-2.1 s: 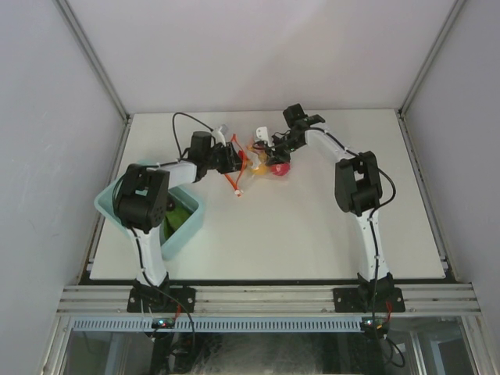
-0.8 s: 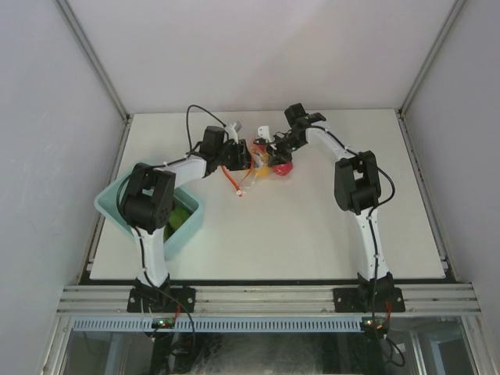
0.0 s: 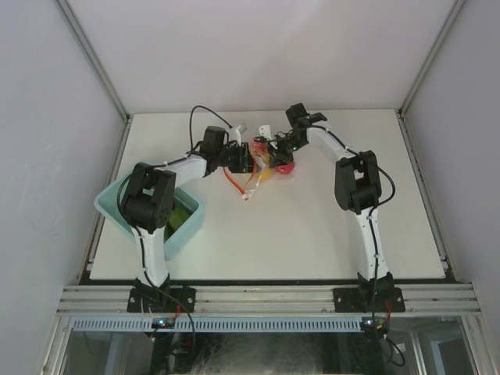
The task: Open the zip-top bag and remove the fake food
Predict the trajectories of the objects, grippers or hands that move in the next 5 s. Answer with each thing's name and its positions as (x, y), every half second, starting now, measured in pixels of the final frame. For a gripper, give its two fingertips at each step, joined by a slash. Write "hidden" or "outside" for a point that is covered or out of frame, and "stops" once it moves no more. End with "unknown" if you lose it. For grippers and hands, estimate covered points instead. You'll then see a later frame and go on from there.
yellow-orange round fake fruit: (265, 173) (262, 178) (261, 181) (261, 182) (263, 181) (263, 182) (263, 183) (261, 181) hidden hidden hidden
robot's left gripper: (257, 171)/(261, 171) (265, 174)/(270, 175) (252, 170)/(255, 171) (248, 176)/(251, 177) (252, 173)/(260, 173) (255, 174)/(267, 176) (256, 180)/(270, 182) (255, 181)/(266, 183) (248, 171)/(260, 172) (227, 172)/(241, 172) (205, 168)/(220, 166)
robot's right gripper: (270, 167)/(270, 165) (270, 168)/(269, 164) (269, 168)/(269, 163) (269, 168)/(269, 163) (269, 168)/(269, 163) (270, 168)/(270, 163) (274, 167)/(274, 162) (274, 167)/(274, 162) (274, 167)/(274, 162) (274, 164)/(275, 160) (273, 160)/(274, 156)

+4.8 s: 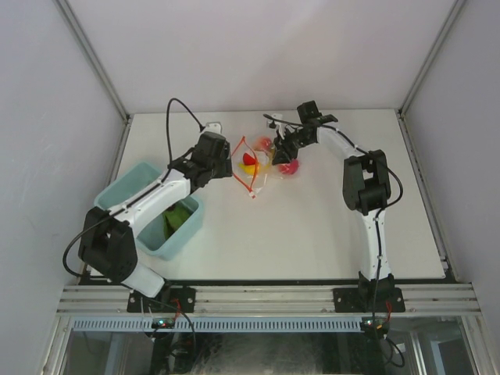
yellow-orange round fake fruit: hidden hidden hidden hidden (137, 214) (144, 222) (147, 223) (148, 223) (148, 223) (148, 223) hidden
robot's left gripper: (214, 168)/(228, 168) (189, 167)/(205, 163) (164, 175)/(178, 167) (143, 195)/(154, 184) (140, 207)/(157, 187) (151, 190)/(170, 171) (186, 165)/(207, 155) (206, 164)/(225, 156) (226, 156)/(229, 155) (236, 161)/(236, 161) (248, 161)/(250, 163)
robot's right gripper: (273, 162)/(274, 158) (273, 156)/(274, 152) (273, 155)/(274, 151) (272, 156)/(274, 151) (271, 156)/(273, 151) (270, 154)/(272, 149) (269, 153)/(271, 147) (269, 151)/(270, 145) (269, 149)/(271, 144) (271, 138)/(274, 134) (266, 129)/(270, 127)

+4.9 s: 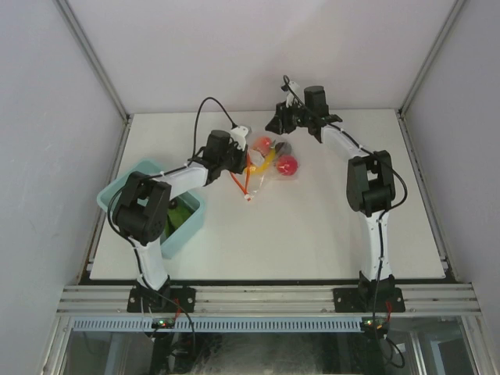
small red-orange fake pear: (247, 159) hidden hidden hidden hidden hidden hidden (257, 163) (260, 164) stops
yellow fake banana: (261, 166) (262, 166) (265, 163) (267, 162) (268, 163) (269, 165) (269, 166) stops
red fake apple: (287, 165) (288, 164) (291, 162) (292, 161) stops
robot's left gripper: (246, 163)/(248, 164) (247, 153)/(259, 158) (250, 146)/(263, 150) (257, 153)/(261, 154) (250, 155)/(259, 158) (248, 156)/(259, 161) (249, 158)/(258, 162) (249, 160)/(260, 164) (252, 159)/(264, 164) (252, 159)/(264, 164) (252, 164)/(262, 168)
robot's right gripper: (267, 128)/(271, 126) (259, 132)/(263, 130) (259, 135)/(263, 134) (261, 135)/(263, 134) (258, 143)/(260, 142) (258, 147)/(260, 146) (258, 152)/(264, 148) (258, 154)/(263, 151) (257, 157)/(261, 156) (262, 154)/(268, 152) (269, 146)/(272, 145)

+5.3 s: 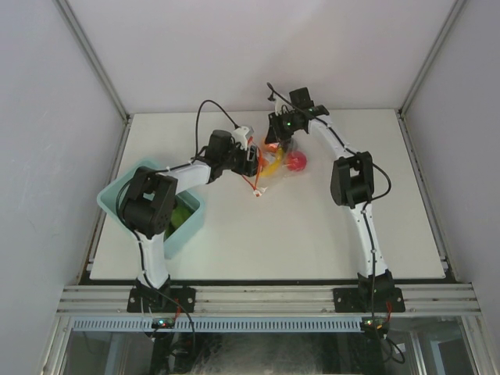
small red-orange fake pear: (261, 162) (260, 165) (258, 171) (258, 176) (260, 175) (260, 173) (255, 173) (261, 173) stops
robot's right gripper: (266, 143)/(267, 143) (264, 156)/(265, 155) (261, 161)/(262, 160) stops

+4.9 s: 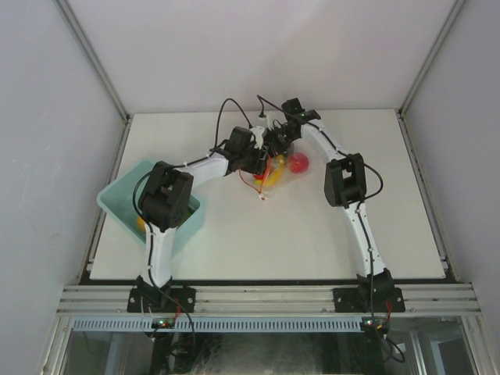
small red-orange fake pear: (260, 173) (257, 172) (252, 165) (239, 163) (218, 164) (195, 170) (174, 183) hidden hidden hidden hidden
robot's left gripper: (257, 168)/(267, 170) (253, 166)/(263, 170) (245, 159)/(256, 163) (228, 161)/(240, 166) (206, 161)/(219, 164) (182, 174)/(196, 173) (162, 194)/(175, 187) (156, 202)/(168, 194) (144, 208)/(165, 189) (144, 209)/(164, 189) (195, 166)/(215, 160)
robot's right gripper: (261, 161)/(262, 161) (266, 157)/(268, 156) (269, 142)/(271, 142) (269, 141)/(271, 140) (269, 133)/(272, 131) (264, 129)/(266, 127) (259, 132)/(261, 129) (260, 132)/(262, 129) (260, 132)/(262, 129) (260, 132)/(262, 129) (268, 128)/(271, 125)

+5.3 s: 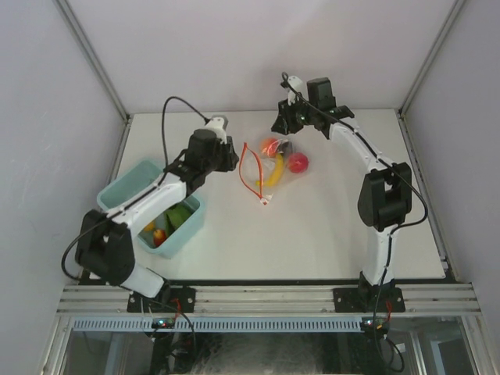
clear zip-top bag with orange zipper: (271, 167) (271, 167) (271, 167) (272, 167) (273, 166) (276, 167) (279, 169) (281, 170) (281, 170) (272, 168) (264, 167)
yellow fake banana: (275, 175) (275, 175) (275, 175) (275, 175) (276, 175) (278, 177) (278, 177) (279, 178) (275, 180) (268, 177) (260, 174)
red fake apple: (298, 162) (298, 162) (298, 162) (298, 162) (299, 163) (301, 164) (302, 163) (302, 163) (301, 161) (290, 157) (278, 153)
pink-orange fake peach: (270, 147) (270, 147) (270, 147) (270, 147) (272, 147) (275, 149) (277, 151) hidden (269, 151) (264, 154) (259, 158)
dark purple fake fruit: (285, 148) (285, 148) (285, 148) (285, 148) hidden hidden hidden hidden hidden hidden (257, 150)
robot's left gripper: (231, 158)/(237, 158) (250, 142)/(250, 142) (255, 163)/(255, 163) (258, 170)/(259, 171) (263, 170)/(267, 172) (266, 175)/(275, 179) (270, 178)/(282, 184) (272, 182)/(281, 186) (274, 183)/(275, 184) (260, 179)/(264, 180) (259, 173)/(263, 172)
robot's right gripper: (272, 129)/(276, 127) (282, 133)/(286, 131) (281, 150)/(285, 148) (284, 153)/(289, 151) (285, 157)/(288, 155) (285, 159)/(288, 158) (283, 162)/(286, 161) (283, 162)/(285, 161) (282, 161)/(284, 160) (278, 154)/(282, 153) (280, 154)/(285, 151)

